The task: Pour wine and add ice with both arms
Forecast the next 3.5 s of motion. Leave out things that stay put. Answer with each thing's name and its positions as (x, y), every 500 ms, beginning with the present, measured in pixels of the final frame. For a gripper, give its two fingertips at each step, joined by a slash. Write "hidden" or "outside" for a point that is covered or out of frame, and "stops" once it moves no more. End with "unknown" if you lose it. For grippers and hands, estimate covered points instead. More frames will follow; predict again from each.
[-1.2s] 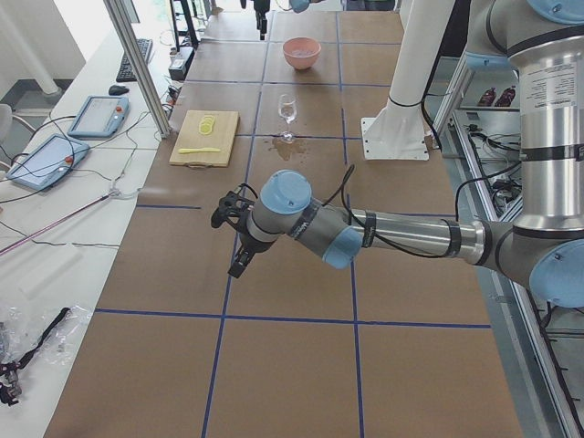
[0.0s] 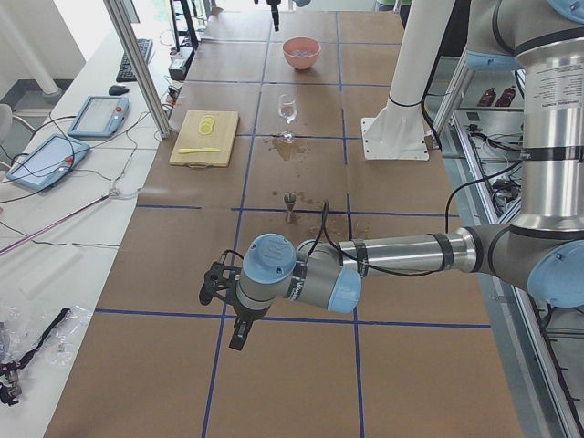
robot's left gripper: (236, 340)/(249, 305) (227, 323)/(236, 290) (227, 314)/(236, 281) (229, 318)/(240, 286) (236, 323)/(247, 290) stops
robot's right gripper: (279, 35)/(278, 26) (282, 30)/(281, 22) (286, 21)/(285, 14) (287, 7)/(286, 1) (288, 4)/outside stops

